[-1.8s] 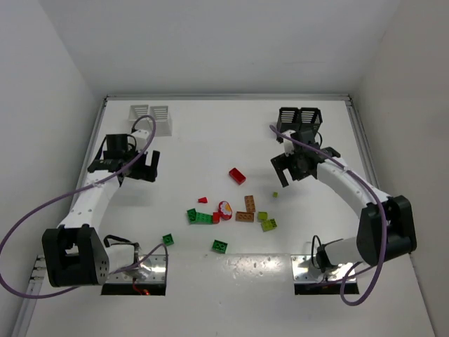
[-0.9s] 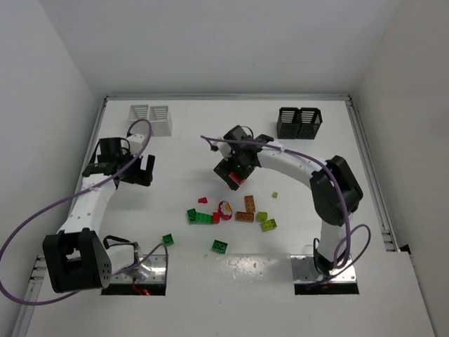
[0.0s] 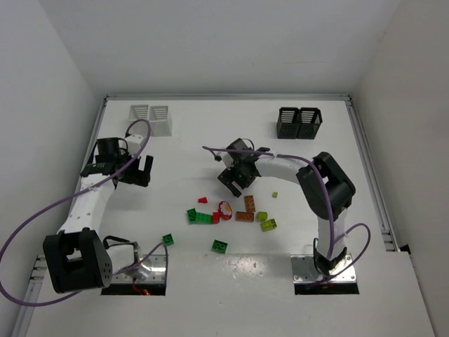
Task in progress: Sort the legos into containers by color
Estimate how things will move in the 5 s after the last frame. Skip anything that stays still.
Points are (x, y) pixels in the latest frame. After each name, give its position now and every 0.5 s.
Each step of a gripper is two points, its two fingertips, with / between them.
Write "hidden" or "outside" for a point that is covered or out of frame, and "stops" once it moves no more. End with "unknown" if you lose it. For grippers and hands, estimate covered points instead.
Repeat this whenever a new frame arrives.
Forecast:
long red brick: hidden hidden hidden (239, 173) hidden (321, 120) (318, 122) (315, 120) hidden hidden hidden
robot's left gripper: (127, 173)/(150, 179) (127, 174)/(150, 180) (127, 174)/(150, 180) (130, 174)/(152, 180) (132, 171)/(154, 177) (132, 171)/(153, 177) (132, 171)/(153, 177) (132, 172)/(153, 177) (131, 171)/(153, 177) (151, 172)/(166, 189) (183, 200)/(176, 224)
robot's right gripper: (235, 194)/(247, 180) (235, 188)/(244, 179) (237, 179)/(243, 173) (254, 175)/(260, 171) (300, 133)/(306, 129) (317, 126)/(324, 124) (314, 125)/(321, 123) (312, 121)/(319, 119) (308, 120)/(321, 117) (309, 122)/(322, 119) (301, 150)/(311, 148)

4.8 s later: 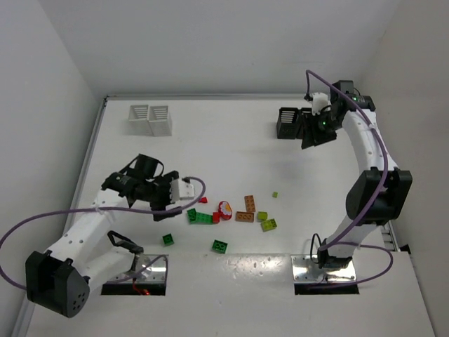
small green square brick: (192, 214) hidden hidden hidden hidden hidden hidden (145, 119) (144, 111) hidden hidden
long green brick: (203, 218) (203, 218) (203, 218) (203, 218) (203, 218) (206, 219) (182, 206) (172, 200) stops
robot's left gripper: (173, 192)/(175, 215) (191, 206)/(176, 226) (198, 206)/(182, 222) (200, 207)/(188, 219) (198, 209)/(187, 219) (196, 215)/(190, 220) (176, 184)/(174, 193) (144, 131)/(149, 135) (133, 103)/(140, 104) (136, 106)/(144, 106) (134, 111)/(147, 112)
robot's right gripper: (303, 147)/(314, 144) (300, 153)/(310, 151) (299, 159)/(309, 157) (299, 159)/(309, 157) (299, 160)/(308, 158) (298, 163)/(307, 161) (296, 167)/(304, 165) (292, 162)/(300, 162) (289, 161)/(297, 160) stops

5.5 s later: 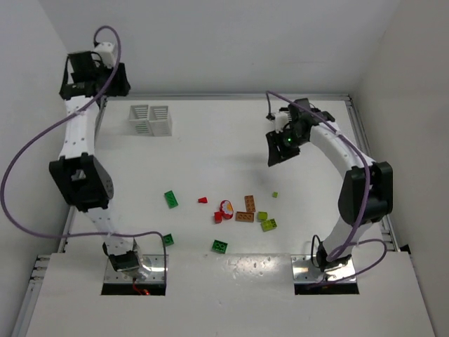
red oval flower piece: (227, 209) (227, 209) (227, 209) hidden (227, 209) (227, 209) hidden (312, 107) (313, 110) (312, 116) (311, 123)
robot's left gripper: (117, 84)/(131, 86) (101, 102)/(128, 109) (114, 121)/(137, 129) (116, 125)/(138, 133) (116, 127)/(138, 135) (116, 127)/(138, 135) (118, 128)/(140, 136) (122, 123)/(144, 130) (121, 122)/(144, 129) (123, 123)/(146, 128) (137, 133)/(156, 146)
robot's right gripper: (269, 165)/(277, 161) (234, 204)/(243, 187) (240, 226)/(236, 205) (236, 224)/(228, 202) (228, 220)/(220, 199) (228, 217)/(223, 203) (236, 174)/(240, 158) (297, 111)/(311, 103) (307, 112)/(321, 108) (305, 112)/(321, 108) (304, 111)/(323, 106)

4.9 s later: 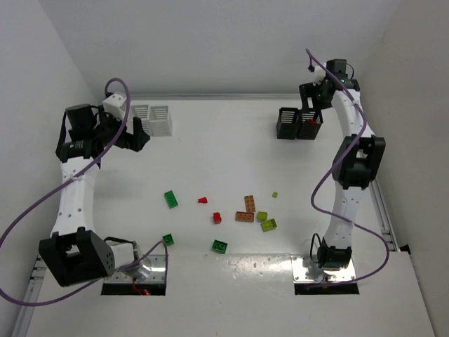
robot's left gripper: (129, 128)/(150, 137) (198, 179)/(201, 202) (215, 201)/(223, 220) (216, 206)/(223, 223) (216, 207)/(222, 225) (181, 169)/(196, 183) (149, 190)/(168, 194) (165, 190)/(182, 193) (163, 193)/(180, 195) (165, 197)/(177, 198) (167, 192)/(175, 193)
robot's right gripper: (304, 111)/(324, 107) (304, 127)/(325, 122) (302, 147)/(324, 144) (302, 148)/(323, 144) (301, 148)/(322, 145) (301, 149)/(321, 145) (299, 151)/(319, 148) stops

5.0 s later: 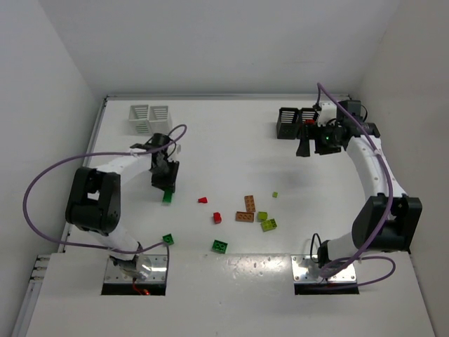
long green brick: (168, 194) (153, 111) (147, 106) (139, 104) (141, 112) hidden hidden hidden hidden hidden hidden
robot's left gripper: (167, 189)/(174, 190) (150, 102)/(158, 102) (140, 96)/(147, 95) (134, 97)/(141, 95) (130, 100)/(141, 98) (124, 100)/(140, 97) (86, 112)/(113, 107) (85, 132)/(110, 125) (88, 137)/(113, 130) (96, 136)/(120, 133) (181, 158)/(189, 178)
robot's right gripper: (298, 153)/(317, 151) (295, 155)/(315, 153) (295, 157)/(314, 155) (294, 158)/(312, 157) (293, 159)/(312, 157) (273, 165)/(289, 159) (221, 209)/(230, 195) (213, 227)/(223, 211) (214, 225)/(220, 216) (220, 210)/(224, 203) (276, 127)/(284, 123)

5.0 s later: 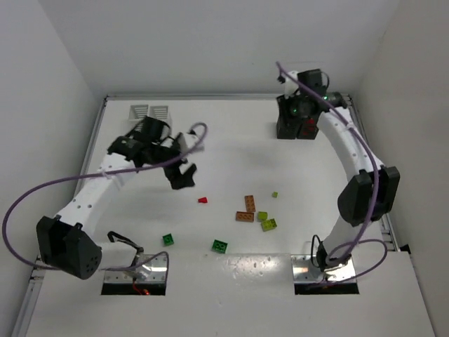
robot's left gripper: (187, 163)/(194, 184) (206, 199)/(205, 224) (204, 202)/(203, 227) (205, 209)/(204, 233) (213, 221)/(209, 246) (227, 236)/(219, 261) (225, 237)/(220, 257) (226, 241)/(224, 250) (188, 120)/(194, 126) (137, 102)/(145, 103) (129, 107)/(137, 107)
robot's right gripper: (282, 124)/(290, 120) (307, 112)/(315, 111) (310, 114)/(318, 113) (308, 115)/(321, 113) (306, 109)/(319, 108) (307, 105)/(321, 104) (308, 105)/(322, 104) (307, 111)/(321, 110) (278, 133)/(291, 130) (242, 163)/(252, 154) (234, 172)/(243, 161)

